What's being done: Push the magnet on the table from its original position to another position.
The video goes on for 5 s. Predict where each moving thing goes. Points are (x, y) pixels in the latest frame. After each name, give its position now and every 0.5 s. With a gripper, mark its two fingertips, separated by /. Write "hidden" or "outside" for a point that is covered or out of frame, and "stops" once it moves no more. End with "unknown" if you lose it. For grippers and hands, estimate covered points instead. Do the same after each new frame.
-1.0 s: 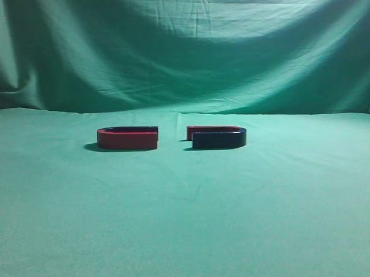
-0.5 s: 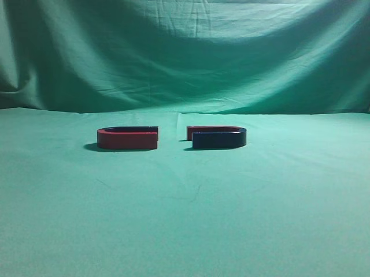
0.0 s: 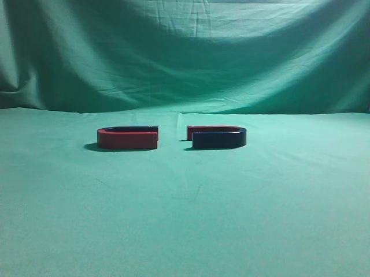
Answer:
red and blue horseshoe magnet: (217, 137) (217, 137) (217, 137) (217, 137) (217, 137) (217, 137) (217, 137) (209, 137) (193, 137) (182, 137) (182, 137)
robot's right gripper: outside outside outside outside (344, 35)/(344, 35) (275, 103)/(275, 103) (253, 139)/(253, 139) (243, 143)/(243, 143) (229, 142)/(229, 142) (219, 136)/(219, 136) outside

